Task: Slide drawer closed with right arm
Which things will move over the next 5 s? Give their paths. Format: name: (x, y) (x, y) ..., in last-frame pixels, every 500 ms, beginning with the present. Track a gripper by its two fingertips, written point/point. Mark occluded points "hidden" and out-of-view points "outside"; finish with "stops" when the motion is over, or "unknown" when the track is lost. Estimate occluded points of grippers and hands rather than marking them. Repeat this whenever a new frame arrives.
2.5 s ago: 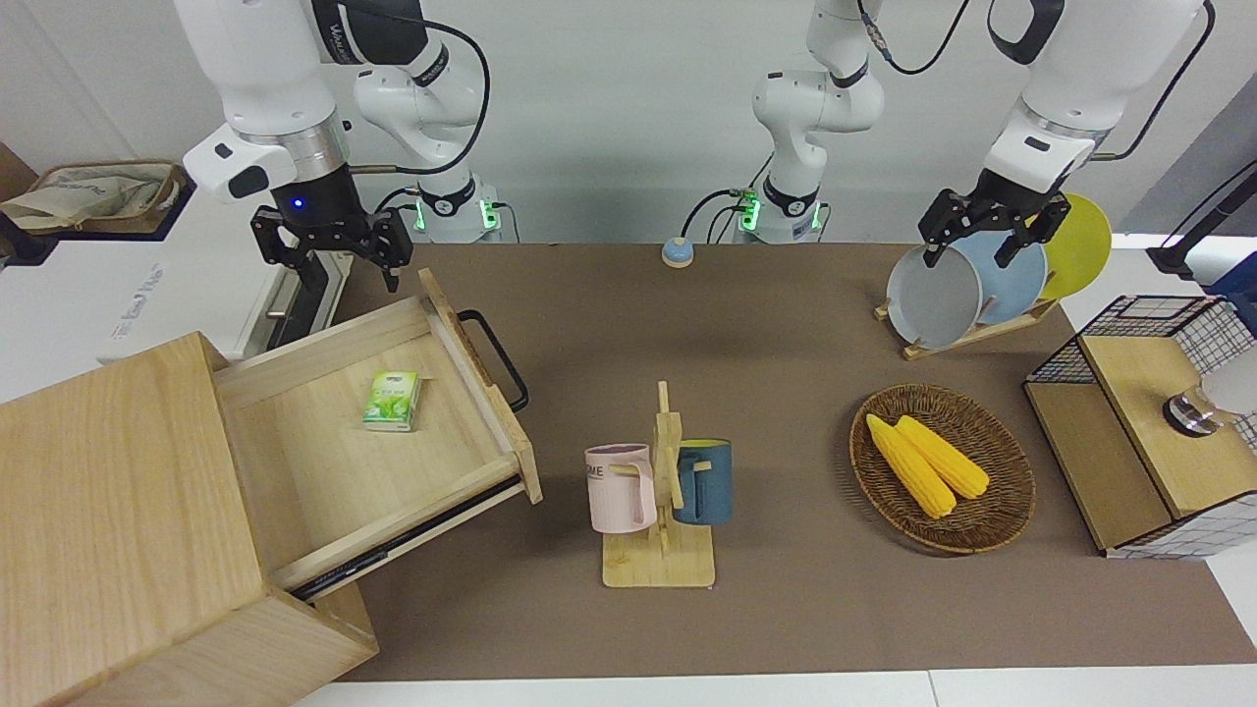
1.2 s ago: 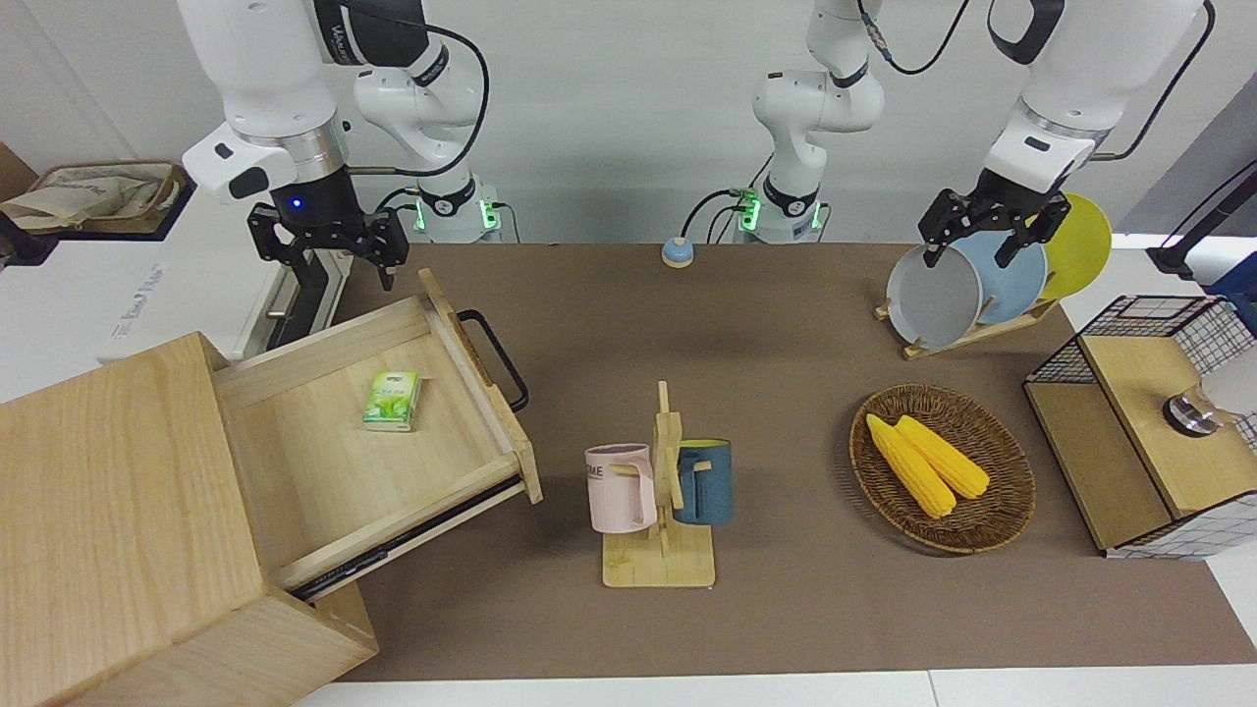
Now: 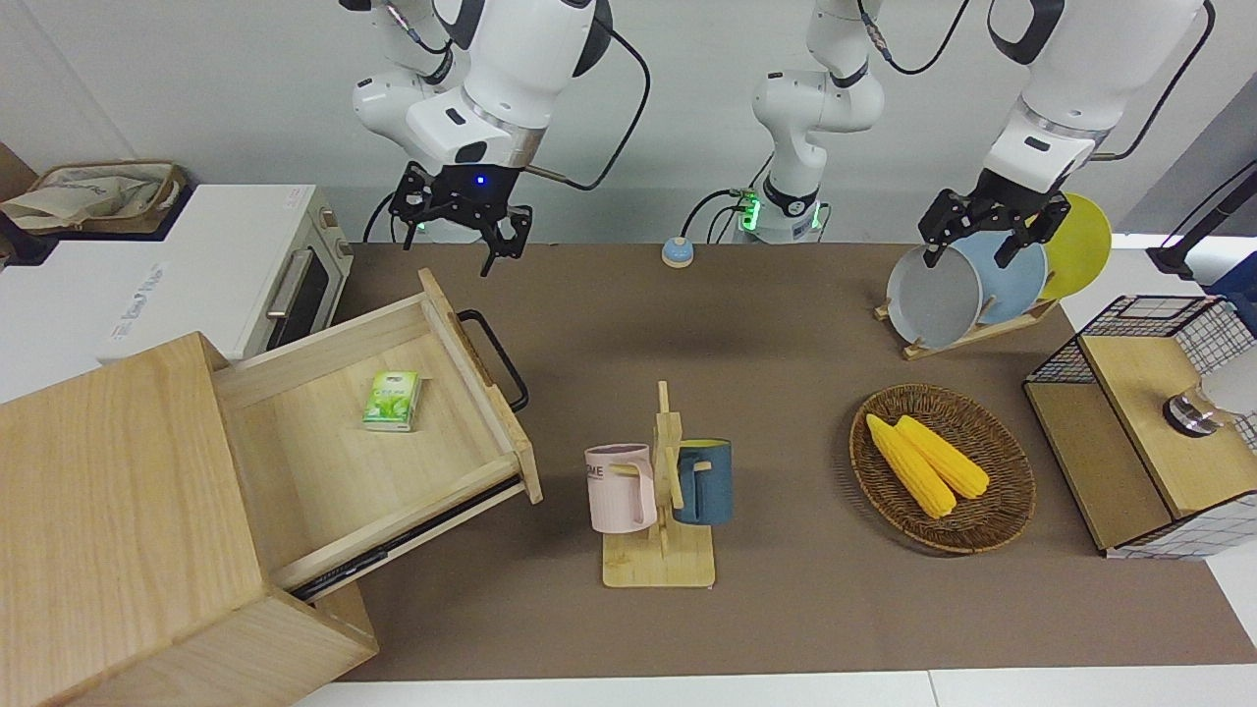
robot's right gripper: (411, 246)/(481, 271) (463, 256)/(524, 286) (497, 275)/(547, 309) (497, 291)/(539, 326) (514, 304)/(540, 338) (515, 320)/(533, 349) (506, 319)/(520, 332) (460, 291)/(485, 302) (411, 289)/(442, 296) (359, 280)/(393, 286) (363, 285)/(376, 286)

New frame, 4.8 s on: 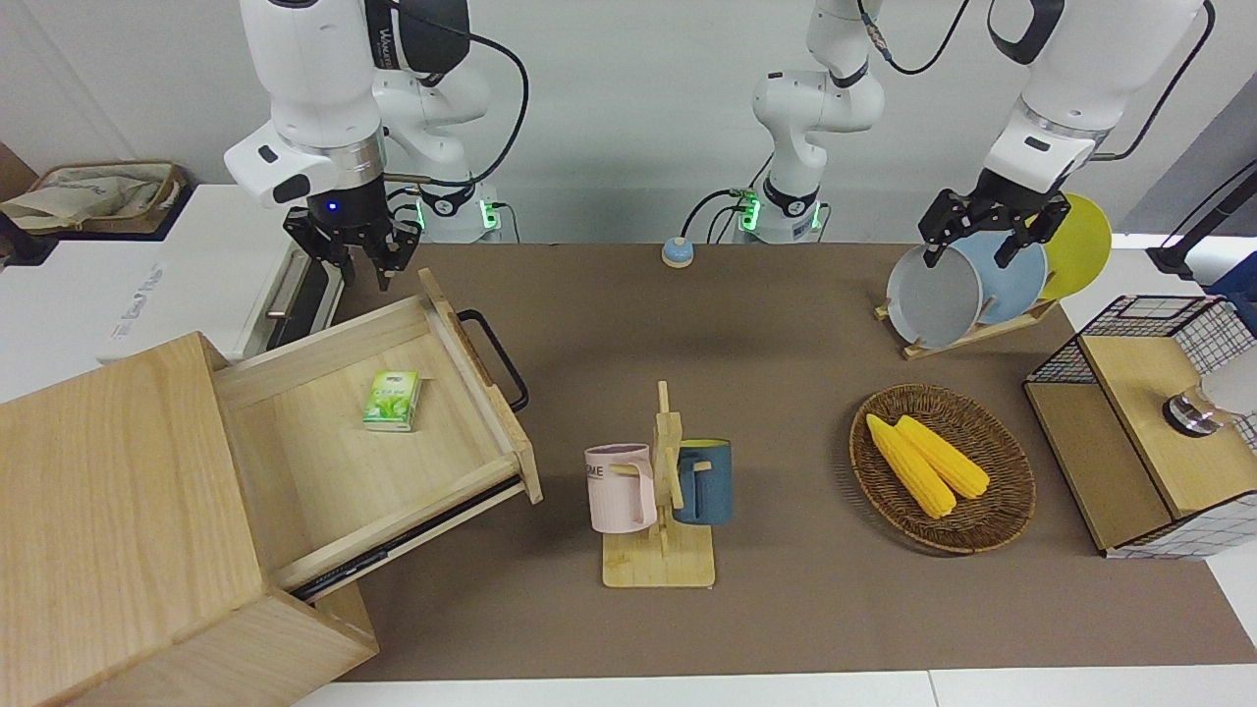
wooden drawer with black handle: (365, 436) (365, 436) (365, 436) (365, 436) (365, 436) (365, 436) (365, 436) (365, 436) (353, 442) (321, 455) (281, 472)
small green box: (391, 401) (391, 401) (391, 401) (391, 401) (391, 401) (391, 401) (391, 401) (390, 401) (379, 406) (345, 420) (304, 438)
robot's right gripper: (352, 282)/(385, 286) (371, 285)/(372, 285) (392, 275)/(392, 275) (465, 270)/(466, 270) (514, 301)/(514, 302) (538, 328)/(538, 329) (546, 358)/(546, 358) (540, 384)/(540, 385) (528, 408)/(528, 409) (499, 427)/(499, 428) (454, 442)/(455, 443)

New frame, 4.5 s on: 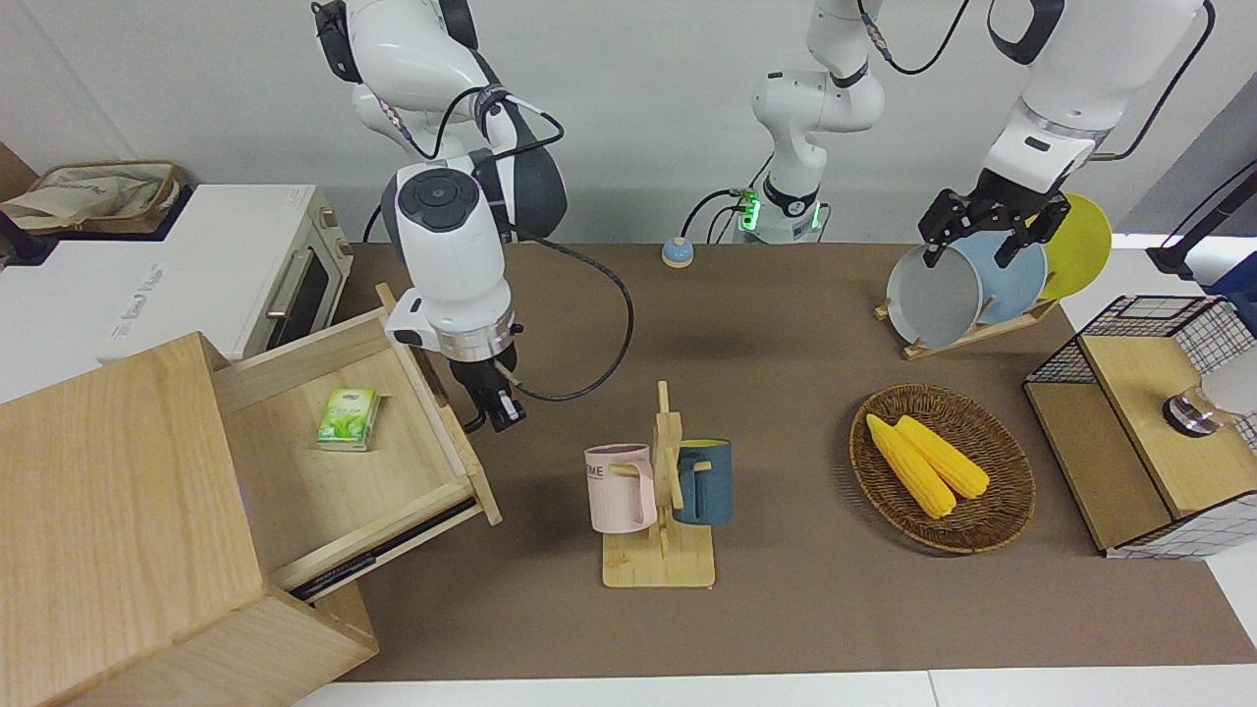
wooden drawer with black handle: (324, 454) (283, 471) (243, 489) (206, 505) (185, 514) (164, 523) (149, 530) stops
small green box: (348, 418) (306, 437) (265, 455) (232, 469) hidden hidden hidden hidden hidden hidden hidden
robot's right gripper: (501, 427)/(501, 427) (457, 441)/(457, 441) (422, 454)/(422, 455) (384, 468)/(385, 468) (338, 475)/(338, 475) (340, 474)/(341, 474) (343, 474)/(344, 475) (408, 448)/(409, 448) (457, 365)/(457, 365) (401, 299)/(402, 299) (348, 279)/(348, 279)

